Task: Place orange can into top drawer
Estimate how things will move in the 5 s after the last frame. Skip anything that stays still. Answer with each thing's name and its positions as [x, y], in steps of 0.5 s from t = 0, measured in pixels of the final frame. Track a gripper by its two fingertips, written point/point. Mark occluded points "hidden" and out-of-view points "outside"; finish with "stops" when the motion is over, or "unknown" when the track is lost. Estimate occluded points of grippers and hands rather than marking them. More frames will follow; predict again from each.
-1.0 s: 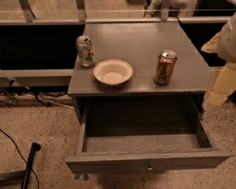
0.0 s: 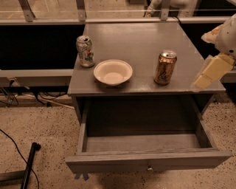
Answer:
orange can: [165, 68] [165, 68] [165, 68] [165, 67] [165, 66] [165, 65] [163, 63] [161, 62] [160, 68] [160, 93] [164, 116]
robot gripper: [193, 89]/[202, 37] [178, 81]/[197, 38] [172, 78]/[195, 40] [169, 75]/[192, 43] [165, 73]/[183, 50] [161, 71]/[173, 56] [158, 69]/[168, 56] [156, 70]/[166, 55] [156, 77]/[166, 60] [156, 102]/[165, 84] [160, 126]/[166, 105]

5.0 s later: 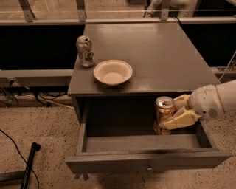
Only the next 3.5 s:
orange can: [164, 116] [163, 118] [160, 119] [157, 121] [154, 124] [152, 128] stops
robot gripper: [160, 126]/[166, 105] [159, 128]/[165, 108] [157, 129]/[162, 109] [154, 130]/[158, 111] [152, 133]/[156, 114] [150, 136]/[155, 119] [150, 138]/[153, 117] [149, 138]/[152, 114]

